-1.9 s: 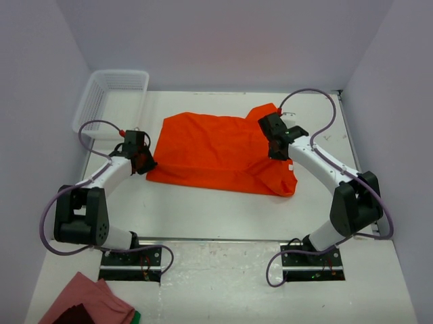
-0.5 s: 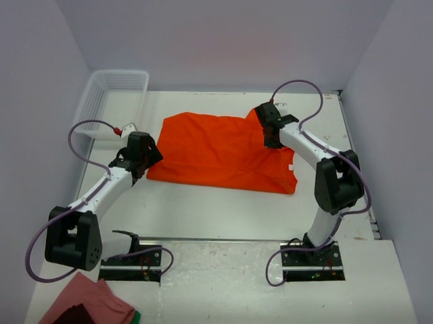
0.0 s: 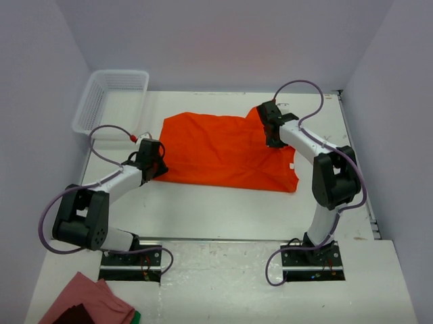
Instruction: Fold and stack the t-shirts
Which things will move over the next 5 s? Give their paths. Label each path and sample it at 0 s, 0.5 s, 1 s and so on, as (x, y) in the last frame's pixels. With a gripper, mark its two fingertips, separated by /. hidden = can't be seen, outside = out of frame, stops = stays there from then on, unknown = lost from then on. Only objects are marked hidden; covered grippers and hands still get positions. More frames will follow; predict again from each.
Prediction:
orange t-shirt: (227, 151) (230, 149) (231, 146) (231, 146) (231, 146) (231, 146) (229, 145) (227, 144) (224, 149) (223, 164) (226, 176)
robot's left gripper: (160, 170)/(165, 168) (163, 165)/(167, 163) (165, 157)/(170, 155) (170, 154)/(179, 152) (162, 159)/(170, 157) (173, 163)/(173, 163) (176, 165)/(176, 165) (169, 160)/(169, 160) (166, 166)/(166, 166) (159, 179)/(159, 179) (153, 186)/(153, 186)
robot's right gripper: (280, 146)/(280, 146) (282, 142)/(282, 142) (272, 134)/(294, 135) (280, 153)/(280, 153) (277, 155)/(277, 155) (269, 165)/(269, 165) (263, 168)/(263, 168) (263, 171)/(263, 171) (260, 175)/(260, 175) (259, 194)/(259, 194) (256, 211)/(256, 211)

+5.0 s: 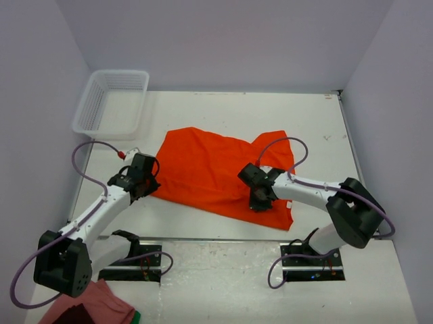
orange t-shirt: (226, 176) (226, 177) (225, 178) (224, 180) (223, 182) stops
robot's left gripper: (153, 187)/(153, 187) (167, 168)/(167, 168) (178, 164)/(178, 164) (178, 162)/(178, 162) (172, 169)/(172, 169) (172, 171)/(172, 171) (174, 156)/(174, 156) (176, 155)/(176, 155) (172, 152)/(172, 152) (162, 129)/(163, 128) (160, 143)/(160, 143)
robot's right gripper: (256, 210)/(256, 210) (252, 205)/(252, 205) (264, 161)/(264, 161) (281, 127)/(281, 127) (273, 132)/(287, 136) (274, 134)/(289, 140) (276, 141)/(276, 141) (275, 144)/(275, 144) (272, 131)/(272, 131) (270, 134)/(270, 134) (263, 138)/(263, 138)

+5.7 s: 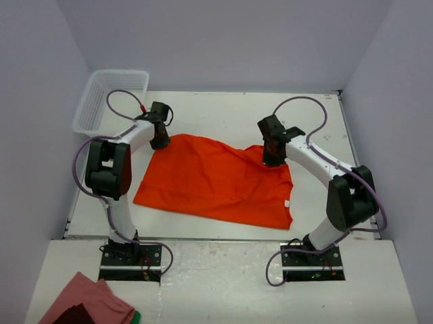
orange t-shirt: (217, 184) (216, 186) (213, 191) stops
robot's left gripper: (162, 148)/(162, 148) (165, 154)/(165, 154) (163, 158)/(163, 158) (160, 150)/(160, 150) (163, 139)/(163, 139) (164, 142)/(164, 142) (167, 145)/(167, 145) (224, 152)/(225, 152) (253, 173)/(258, 175) (251, 172)/(257, 174) (249, 178)/(250, 179)
robot's right gripper: (270, 165)/(270, 165) (275, 170)/(275, 170) (278, 191)/(278, 191) (269, 181)/(284, 183) (273, 177)/(287, 180) (275, 186)/(275, 186) (259, 172)/(259, 172) (266, 176)/(278, 179) (278, 171)/(299, 181) (279, 175)/(299, 184) (277, 181)/(297, 190)

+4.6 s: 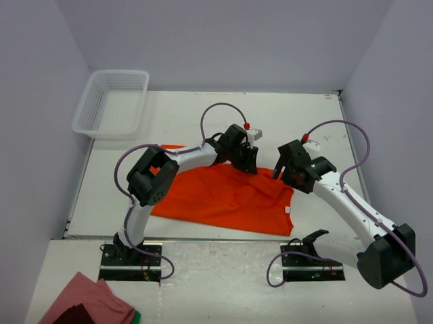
robot's left gripper: (251, 171)/(256, 173) (250, 179)/(250, 179) (251, 180)/(251, 180) (251, 181)/(251, 181) (251, 181)/(251, 181) (248, 179)/(248, 179) (209, 133)/(223, 135) (165, 142)/(177, 141) (160, 147)/(170, 145) (166, 149)/(166, 149) (158, 132)/(158, 132)
robot's right gripper: (278, 176)/(299, 185) (274, 184)/(294, 193) (276, 182)/(286, 187) (275, 181)/(282, 185) (276, 183)/(278, 184) (278, 176)/(278, 176) (270, 167)/(270, 167) (269, 160)/(269, 160) (267, 163)/(267, 163) (267, 160)/(267, 160) (268, 145)/(268, 145)

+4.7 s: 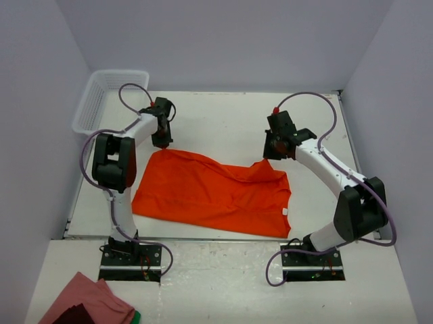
orange t-shirt: (212, 194) (212, 184) (215, 185) stops
robot's left gripper: (165, 148)/(165, 148) (156, 136)/(156, 136) (160, 156)/(160, 156) (162, 172)/(167, 171) (161, 174)/(171, 171) (164, 177)/(173, 174) (168, 178)/(168, 178) (169, 174)/(169, 174) (171, 185)/(171, 185) (169, 185)/(169, 185) (163, 179)/(167, 178)
robot's right gripper: (267, 156)/(267, 156) (268, 137)/(268, 137) (269, 130)/(269, 130) (271, 131)/(271, 131) (270, 132)/(270, 132) (270, 134)/(270, 134) stops

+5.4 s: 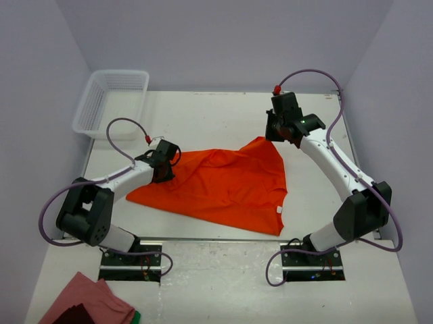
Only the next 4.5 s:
orange t-shirt: (216, 188) (217, 188) (218, 188) (218, 188) (219, 188) (219, 186) (221, 181) (227, 170) (229, 167) (229, 167)
robot's left gripper: (162, 178)/(165, 177) (164, 177)/(168, 176) (166, 178)/(171, 177) (167, 178)/(170, 177) (169, 177)/(169, 177) (167, 163)/(167, 163) (168, 131)/(168, 131) (163, 111)/(163, 111) (165, 113)/(165, 113) (169, 128)/(177, 126)
robot's right gripper: (268, 136)/(268, 136) (268, 136)/(268, 136) (268, 136)/(268, 136) (268, 136)/(268, 136) (268, 136)/(268, 136) (269, 135)/(269, 135) (277, 125)/(277, 125) (283, 111)/(283, 111) (287, 114)/(287, 114) (282, 120)/(282, 120)

